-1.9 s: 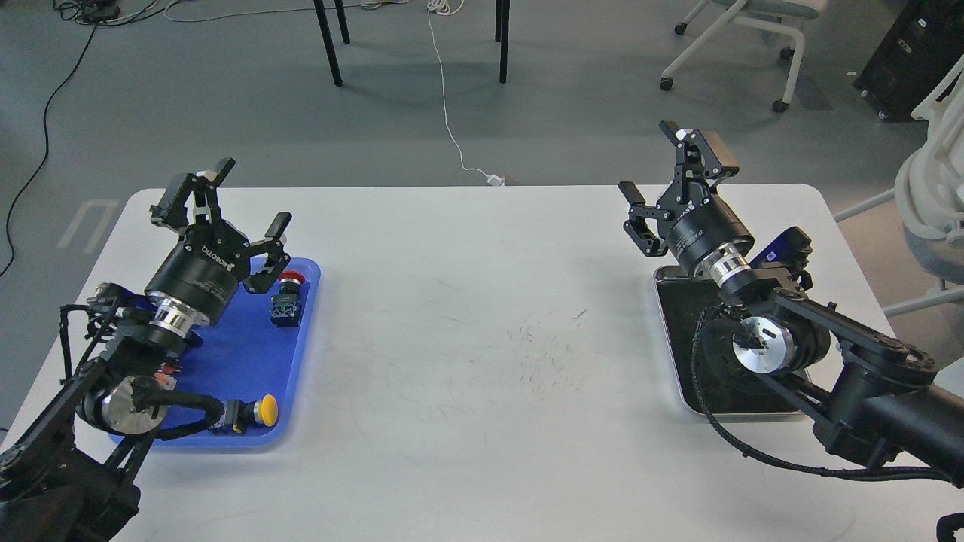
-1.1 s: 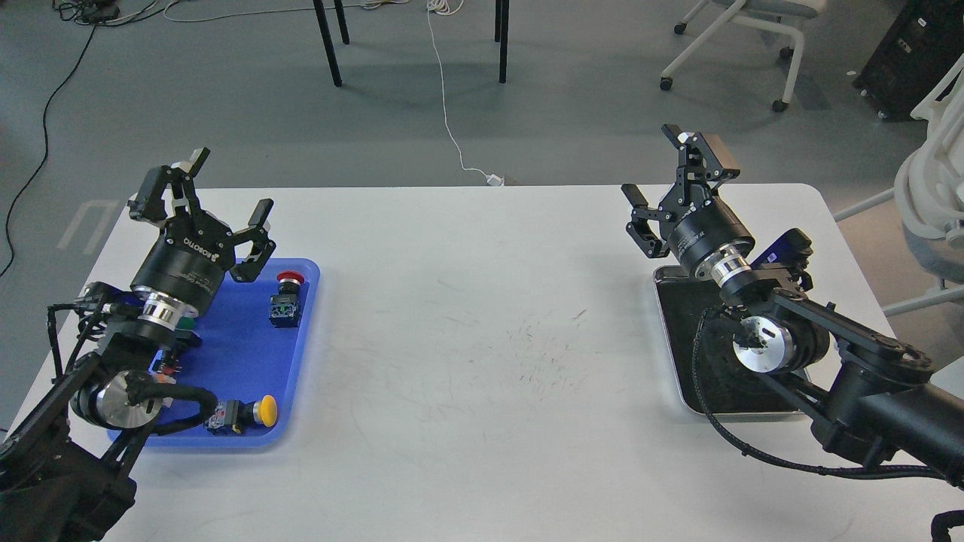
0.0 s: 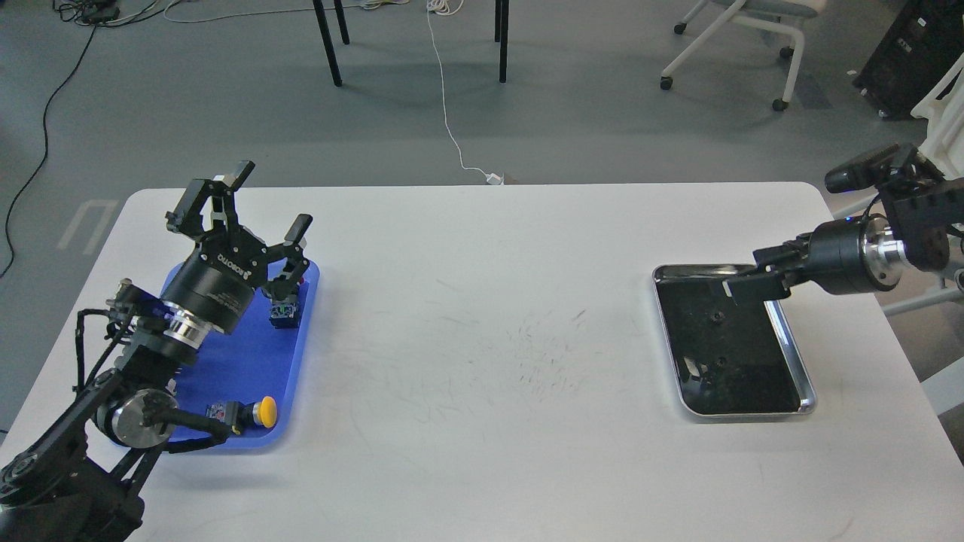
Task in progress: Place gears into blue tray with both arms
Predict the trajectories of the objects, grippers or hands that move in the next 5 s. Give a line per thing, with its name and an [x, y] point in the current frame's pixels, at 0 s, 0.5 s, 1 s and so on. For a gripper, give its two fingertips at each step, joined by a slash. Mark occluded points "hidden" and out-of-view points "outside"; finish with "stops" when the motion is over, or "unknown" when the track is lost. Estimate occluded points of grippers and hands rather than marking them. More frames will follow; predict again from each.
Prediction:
small black gear: [715, 318] [715, 318] [715, 318] [715, 318] [715, 318] [700, 297] [603, 273] [499, 332] [501, 346] [503, 354] [503, 354]
robot's right gripper: [703, 279]/[745, 257] [722, 314]/[751, 287] [713, 324]/[735, 301] [712, 329]/[730, 311] [716, 327]/[723, 319] [710, 312]/[717, 305] [601, 278]/[608, 269] [495, 338]/[500, 327] [499, 349]/[504, 338] [503, 366]/[512, 341] [472, 355]/[498, 309]

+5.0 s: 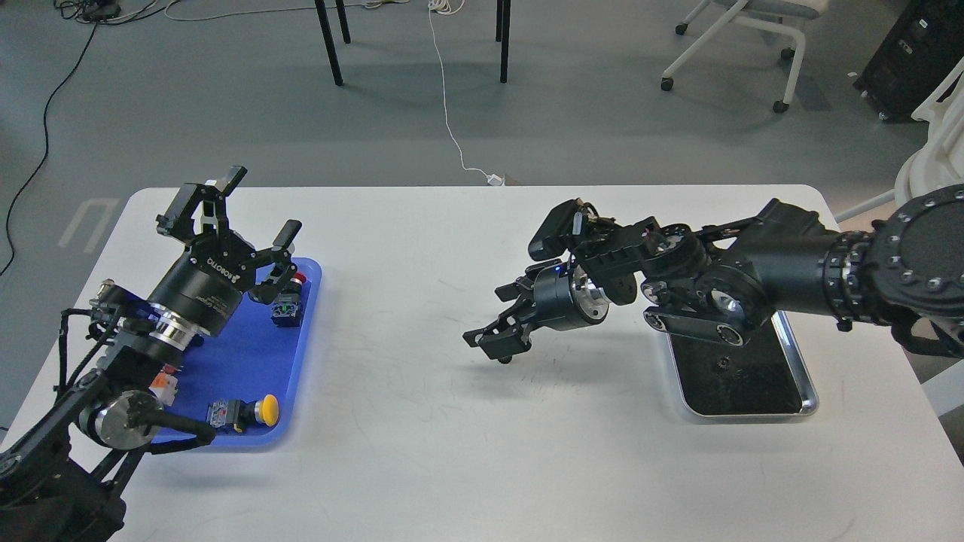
small black gear: [503, 354] [503, 354] [503, 354] [503, 354] [503, 354] [503, 354] [502, 346] [384, 309] [245, 339] [222, 368] [220, 372]
robot's left gripper: [242, 172]/[295, 221] [265, 160]/[304, 209] [510, 294]/[476, 275] [534, 358]/[511, 315] [519, 367]/[502, 333] [512, 362]/[501, 343] [509, 356]/[506, 351] [400, 290]/[396, 283] [238, 356]/[233, 349] [233, 373]/[222, 357] [258, 312]/[219, 272]
robot's right gripper: [472, 351]/[498, 306] [581, 158]/[585, 203] [745, 169]/[691, 216] [784, 188]/[725, 235] [789, 191]/[731, 237] [788, 191]/[731, 238] [789, 192]/[731, 238] [783, 192]/[726, 239] stops

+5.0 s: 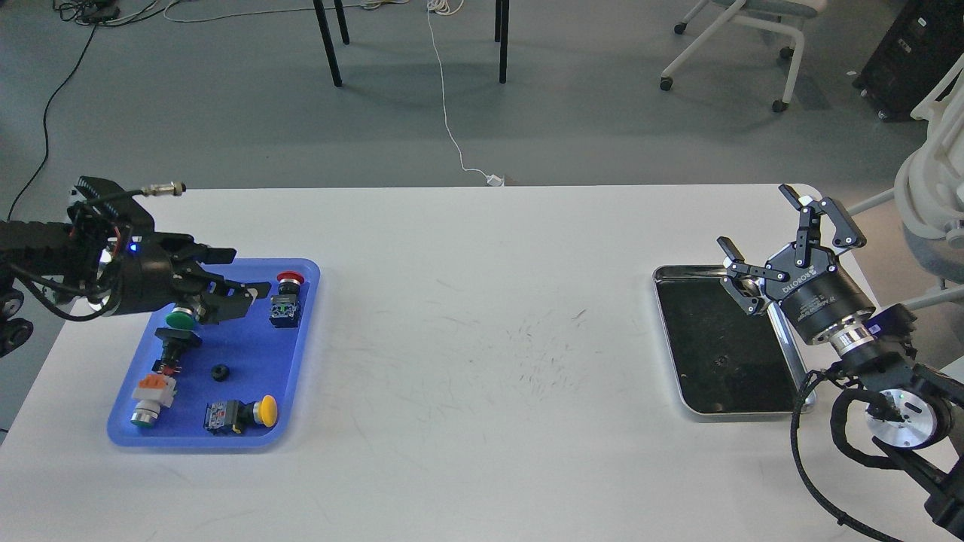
small black gear: [721, 361] [721, 361] [721, 361] [721, 361] [721, 362] [718, 365] [703, 360] [642, 322] [560, 305] [506, 350] [484, 376]
robot's left gripper: [262, 304]/[222, 265] [307, 155]/[310, 198] [258, 186]/[300, 234] [252, 186]/[296, 234] [256, 188]/[300, 236] [256, 190]/[300, 238] [256, 191]/[299, 239] [254, 188]/[297, 236] [246, 184]/[291, 232] stops
robot's right gripper: [781, 187]/[724, 235] [770, 186]/[716, 235] [694, 222]/[707, 256] [739, 360]/[778, 328] [725, 375]/[752, 349] [715, 373]/[738, 350] [717, 368]/[726, 358] [710, 335]/[718, 326] [558, 302]/[564, 293] [491, 375]/[497, 364] [482, 380]/[488, 367]

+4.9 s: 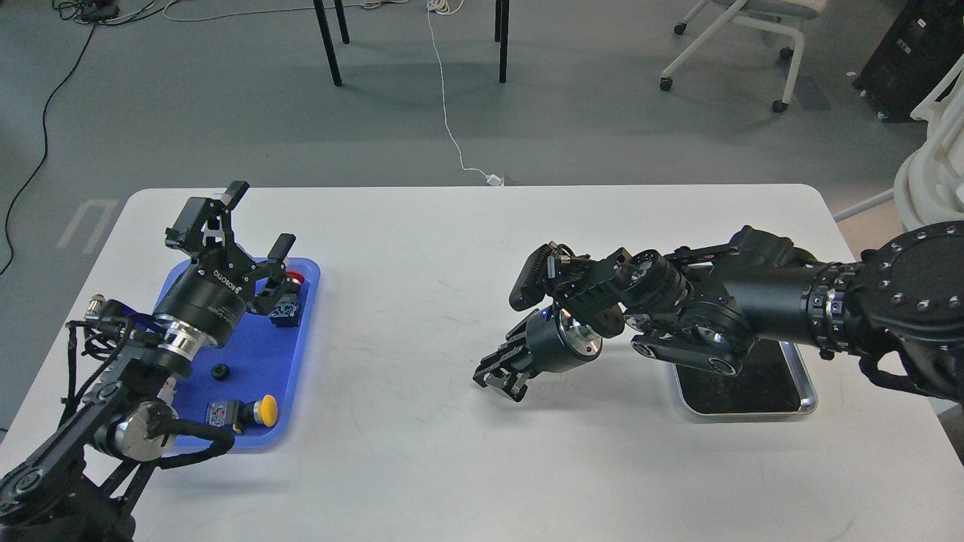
small black gear: [484, 376] [484, 376] [484, 376] [484, 376] [484, 376] [484, 376] [485, 376] [481, 359] [348, 320] [239, 321] [224, 331]
robot's left gripper: [241, 187]/[287, 235] [243, 190]/[289, 238] [226, 183]/[271, 231] [337, 201]/[349, 239] [511, 379]/[485, 328] [510, 392]/[494, 353] [495, 378]/[492, 370] [489, 374]/[487, 368] [343, 277]/[339, 271] [244, 326]/[239, 320] [242, 336]/[217, 311]
robot's right gripper: [482, 382]/[488, 369] [480, 392]/[498, 356] [533, 252]/[570, 238] [725, 173]/[699, 227] [779, 225]/[730, 272] [775, 225]/[725, 272] stops

